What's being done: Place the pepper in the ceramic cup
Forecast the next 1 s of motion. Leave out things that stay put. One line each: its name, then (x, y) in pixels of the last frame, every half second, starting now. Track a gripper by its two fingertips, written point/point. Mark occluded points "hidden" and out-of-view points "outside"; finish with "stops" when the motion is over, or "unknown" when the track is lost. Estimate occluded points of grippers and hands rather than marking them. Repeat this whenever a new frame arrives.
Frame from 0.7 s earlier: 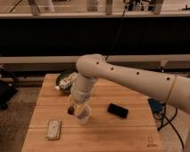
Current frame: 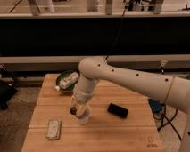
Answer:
dark red pepper: (74, 111) (78, 111) (80, 113)
robot gripper: (71, 108)/(77, 117) (74, 107)/(81, 116) (73, 100)/(87, 118)

